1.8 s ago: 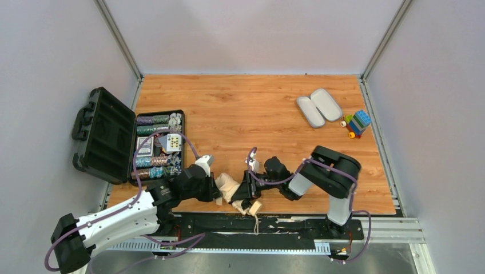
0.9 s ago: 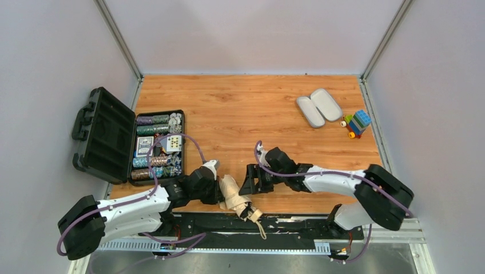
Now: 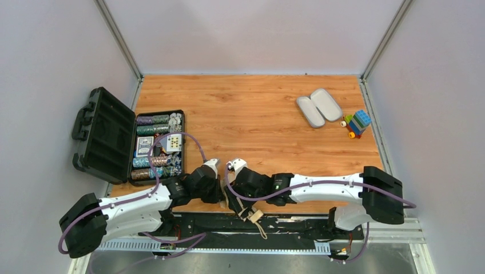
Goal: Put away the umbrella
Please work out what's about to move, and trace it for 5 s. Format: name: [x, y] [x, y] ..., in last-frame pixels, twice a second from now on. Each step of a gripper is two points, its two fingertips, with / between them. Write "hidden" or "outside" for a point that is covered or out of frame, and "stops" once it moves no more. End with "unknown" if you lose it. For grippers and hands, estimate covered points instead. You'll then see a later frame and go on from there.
robot's left gripper: [225, 198]/[225, 198] [226, 197]/[226, 197] [225, 197]/[225, 197] [226, 192]/[226, 192] [230, 195]/[230, 195] [230, 197]/[230, 197] [233, 194]/[233, 194] [235, 192]/[235, 192] stops
robot's right gripper: [230, 206]/[242, 196] [232, 207]/[244, 194] [237, 201]/[243, 194] [233, 197]/[237, 193] [235, 196]/[237, 194] [236, 195]/[238, 194] [238, 193]/[240, 192] [242, 195]/[251, 182] [240, 199]/[247, 183] [237, 195]/[239, 192] [236, 196]/[239, 194]

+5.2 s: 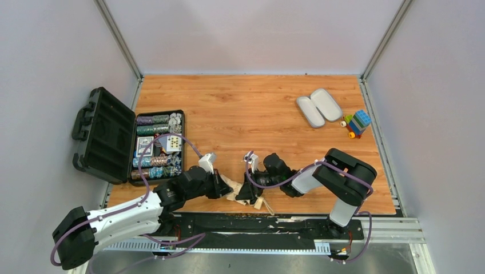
beige folded umbrella: [239, 191] [239, 191] [239, 191] [238, 190] [238, 189] [238, 189] [250, 173] [286, 130] [311, 110] [299, 122] [257, 151]
lavender clamshell case with grey lining: [319, 107] [319, 107] [319, 107] [319, 107] [319, 107] [319, 107] [319, 107] [319, 107] [319, 107] [306, 116] [259, 146]
robot's left gripper: [232, 191]/[232, 191] [232, 193]/[232, 193] [230, 196]/[231, 196] [225, 204]/[225, 204] [209, 180]/[222, 179] [184, 165]/[202, 166] [181, 160]/[198, 159] [229, 128]/[246, 126] [219, 155]/[236, 156] [201, 160]/[217, 160] [197, 163]/[214, 162]
robot's right gripper: [236, 196]/[238, 194] [236, 198]/[238, 196] [236, 197]/[238, 195] [236, 197]/[238, 195] [234, 193]/[243, 184] [227, 180]/[240, 165] [237, 184]/[239, 181] [294, 116]/[301, 114] [313, 97]/[318, 95] [306, 113]/[311, 111] [256, 146]/[261, 144]

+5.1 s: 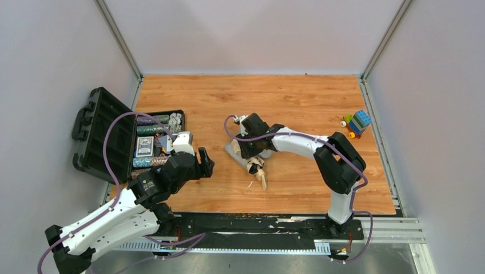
beige folded umbrella: [248, 157] [257, 134] [259, 125] [256, 129] [251, 136] [245, 138] [244, 145] [244, 152] [242, 159] stops
lavender clamshell case with grey lining: [249, 153] [249, 153] [249, 153] [249, 153] [249, 153] [249, 153] [249, 154] [250, 156] [252, 163] stops
robot's left gripper: [197, 163]/[214, 162] [212, 151]/[225, 157] [255, 166]/[259, 173] [250, 156]/[252, 158] [240, 161]/[248, 166] [213, 162]/[225, 160] [216, 159]/[227, 155] [226, 155]/[229, 155] stops
robot's right gripper: [245, 155]/[250, 152] [250, 134]/[255, 130] [251, 119]/[256, 119] [247, 130]/[252, 129] [246, 136]/[251, 135] [241, 137]/[246, 133] [233, 135]/[237, 131] [240, 150]/[244, 146] [236, 159]/[240, 156] [238, 162]/[247, 161] [245, 160]/[249, 159]

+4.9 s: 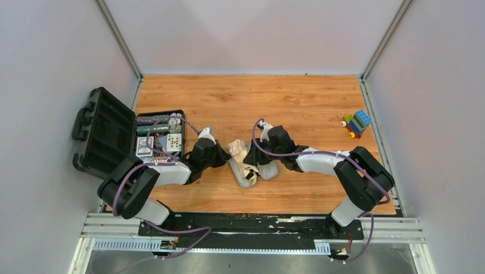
beige folded umbrella: [243, 160] [242, 162] [242, 166] [244, 167] [247, 166] [249, 167] [251, 169] [252, 170] stops
lavender clamshell case with grey lining: [253, 163] [253, 164] [252, 165] [252, 166] [253, 165] [255, 165] [257, 166] [259, 167] stops
robot's left gripper: [230, 155]/[230, 155] [229, 156]/[229, 156] [229, 157]/[229, 157] [223, 150]/[231, 148] [223, 152]/[238, 152] [232, 147]/[245, 150] [239, 151]/[244, 153] [235, 157]/[241, 158] [227, 156]/[243, 159] [225, 172]/[239, 172] [234, 165]/[247, 165]
robot's right gripper: [245, 160]/[250, 159] [244, 163]/[246, 163] [244, 167]/[245, 167] [244, 162]/[254, 161] [258, 154]/[273, 150] [263, 158]/[270, 156] [269, 156]/[269, 156] [272, 155]/[273, 155] [262, 153]/[270, 151] [262, 158]/[275, 154] [264, 157]/[274, 154]

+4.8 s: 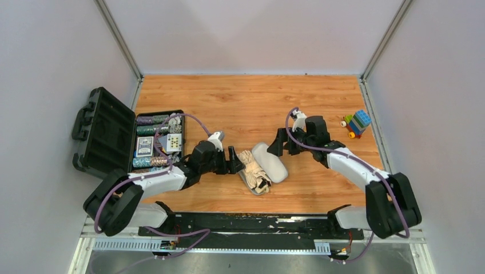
beige folded umbrella: [254, 172] [254, 173] [249, 175] [248, 175] [249, 174] [251, 173] [248, 175] [247, 175] [244, 175] stops
lavender clamshell case with grey lining: [262, 168] [256, 171] [253, 173] [252, 174] [256, 174] [259, 173] [259, 173] [256, 174] [251, 174] [247, 174] [244, 174]
robot's left gripper: [231, 166]/[245, 166] [237, 163]/[249, 163] [234, 163]/[248, 163] [235, 167]/[249, 168] [244, 166]/[246, 166] [236, 168]/[248, 170] [241, 166]/[254, 168] [237, 165]/[255, 168] [227, 165]/[244, 166] [228, 162]/[243, 164] [230, 167]/[245, 169]
robot's right gripper: [267, 150]/[282, 147] [253, 169]/[260, 165] [249, 173]/[255, 169] [247, 175]/[254, 171] [251, 173]/[261, 168] [259, 177]/[269, 175] [263, 175]/[265, 174] [259, 176]/[266, 175] [254, 175]/[260, 174] [247, 177]/[255, 174] [243, 178]/[249, 176]

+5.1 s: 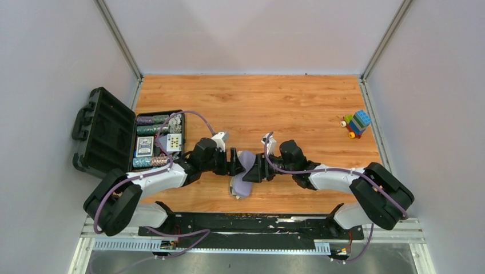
beige folded umbrella: [241, 174] [243, 175] [243, 183] [241, 186] [241, 188] [240, 181] [239, 174] [239, 171] [239, 172] [240, 172] [241, 176]
lavender clamshell case with grey lining: [243, 174] [244, 174] [244, 182] [242, 185] [242, 187] [240, 181] [241, 174] [242, 171] [241, 172] [242, 174] [242, 177]
robot's left gripper: [231, 168]/[244, 169] [239, 168]/[243, 168] [238, 178]/[240, 178] [236, 181]/[238, 181] [235, 183]/[236, 182] [233, 176]/[237, 175] [224, 158]/[236, 164] [236, 169]/[242, 175] [238, 172]/[239, 173] [240, 172]/[241, 176] [240, 176]/[240, 180]
robot's right gripper: [242, 178]/[249, 176] [247, 173]/[261, 170] [249, 179]/[262, 178] [243, 180]/[255, 182] [240, 184]/[246, 185] [241, 178]/[243, 178] [242, 171]/[243, 168] [243, 169]/[243, 167] [243, 169]/[246, 160] [241, 162]/[242, 154] [235, 165]/[238, 156]

